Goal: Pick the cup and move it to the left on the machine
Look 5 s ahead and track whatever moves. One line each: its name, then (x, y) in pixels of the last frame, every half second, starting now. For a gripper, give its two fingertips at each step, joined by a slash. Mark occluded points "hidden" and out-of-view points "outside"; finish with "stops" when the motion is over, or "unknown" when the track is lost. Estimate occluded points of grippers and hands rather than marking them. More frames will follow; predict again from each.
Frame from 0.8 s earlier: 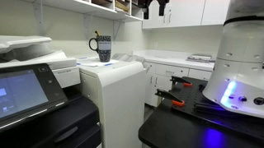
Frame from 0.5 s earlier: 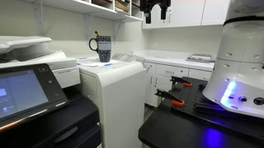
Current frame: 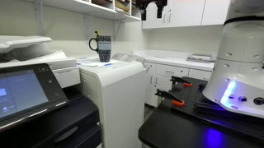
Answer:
black patterned mug: (103, 48) (103, 48) (102, 48) (102, 48) (102, 48) (102, 48) (102, 48) (94, 43) (85, 46) (85, 50) (85, 50)
gripper: (158, 19)/(144, 21) (140, 25)/(125, 24) (127, 29)/(112, 27) (120, 37)/(106, 36) (116, 45)/(104, 44) (113, 46)/(108, 46) (111, 46)/(109, 46) (103, 41)/(102, 40) (96, 44)/(94, 44) (96, 48)/(94, 48) (99, 47)/(90, 47)

